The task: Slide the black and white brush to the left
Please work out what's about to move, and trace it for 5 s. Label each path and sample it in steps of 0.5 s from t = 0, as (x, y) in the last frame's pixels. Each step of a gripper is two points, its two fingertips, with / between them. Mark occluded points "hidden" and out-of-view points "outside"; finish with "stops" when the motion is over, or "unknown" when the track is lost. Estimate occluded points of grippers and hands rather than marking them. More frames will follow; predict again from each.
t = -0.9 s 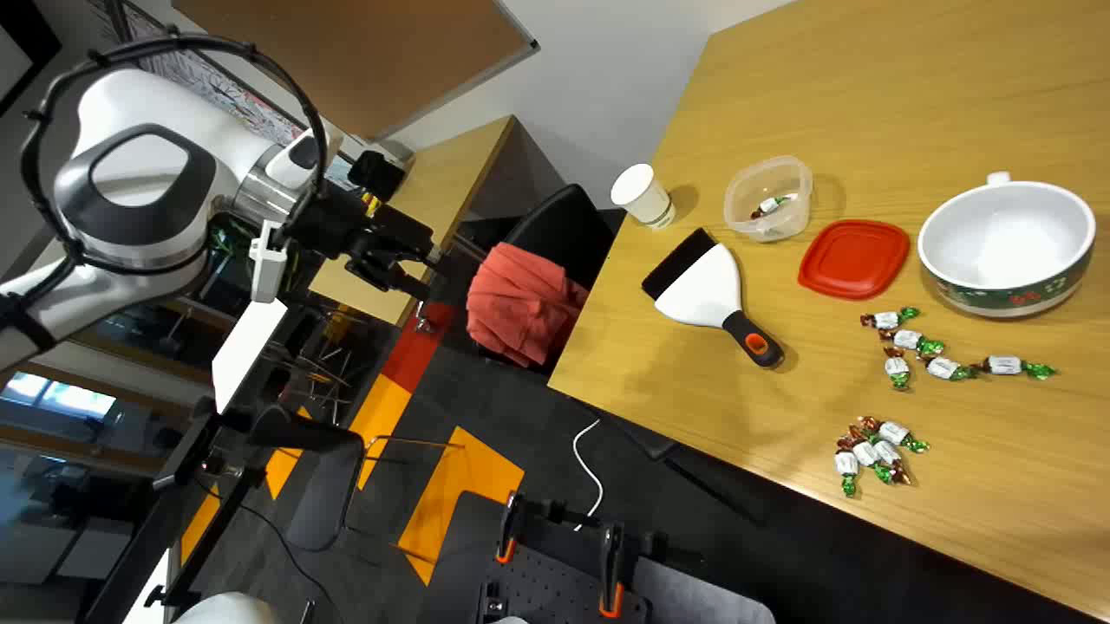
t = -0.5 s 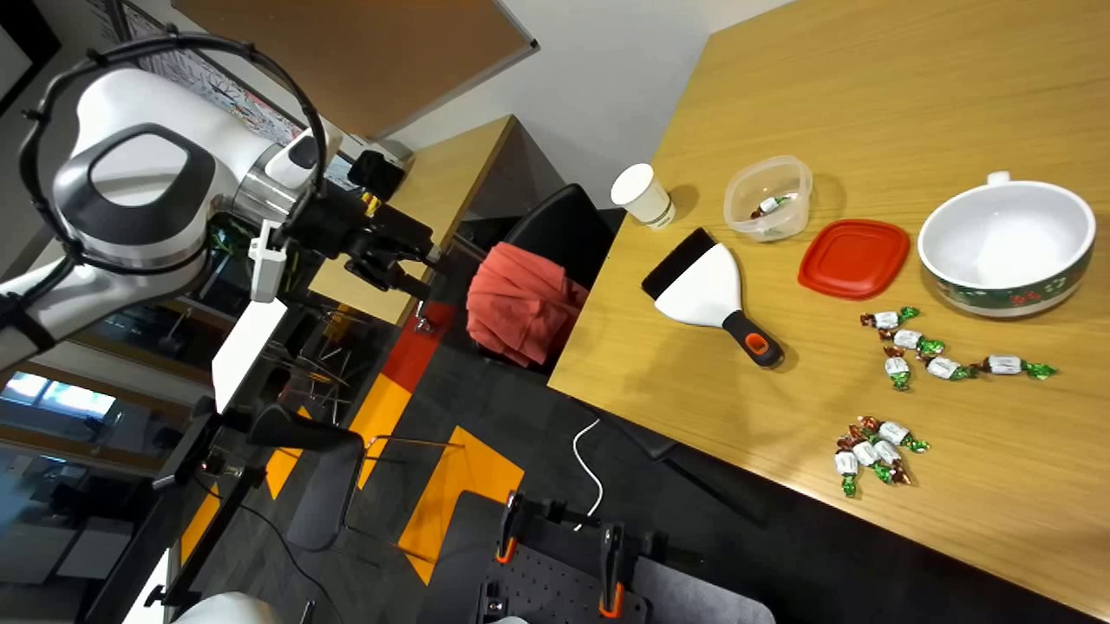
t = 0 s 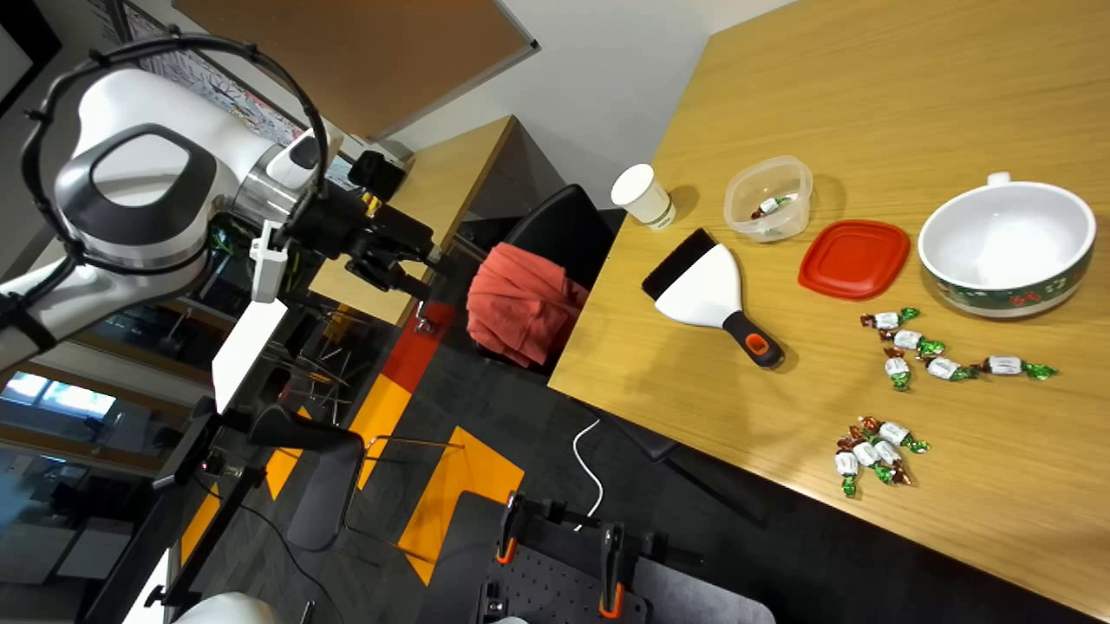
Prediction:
gripper: (455, 269)/(429, 293) (491, 259)/(461, 276) (605, 241)/(548, 284) (629, 238)/(566, 289) (700, 233)/(639, 296) (731, 295)/(677, 349) (737, 302)/(683, 354) (752, 305)/(704, 355) (753, 313)/(707, 360) (755, 319)/(710, 365) (767, 323)/(724, 364)

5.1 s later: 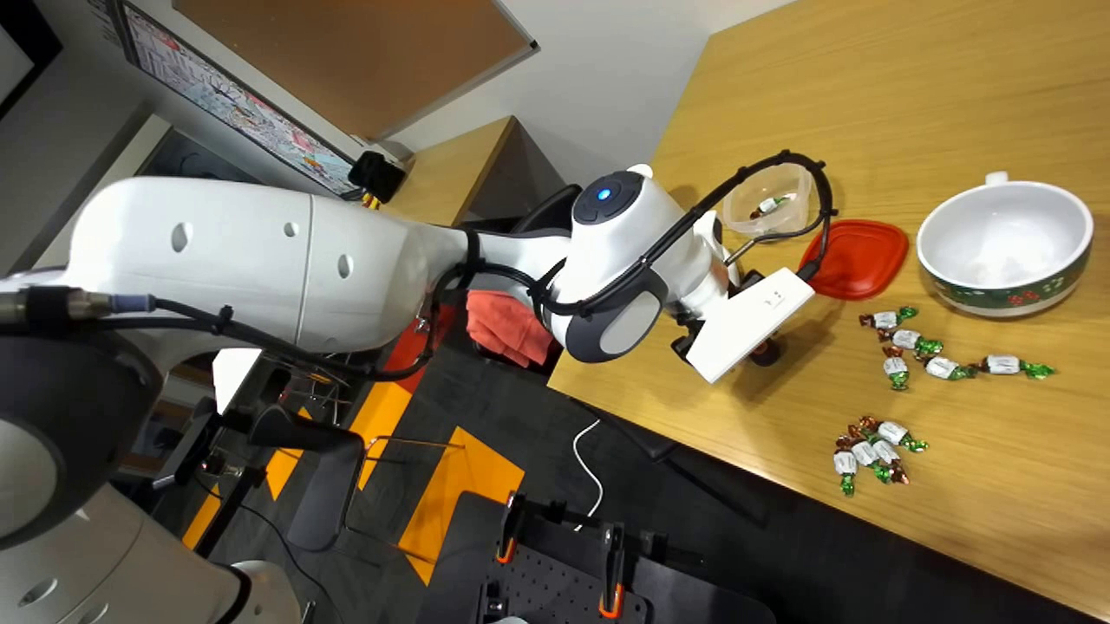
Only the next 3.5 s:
black and white brush: (709, 295) (708, 298) (682, 313) (649, 325) (627, 336) stops
gripper: (767, 326)/(727, 363) (762, 336)/(743, 354) (742, 328)/(729, 349) (708, 325)/(700, 346) (681, 320)/(678, 339) (676, 313)/(676, 336) (654, 307)/(654, 350) (633, 310)/(631, 358)

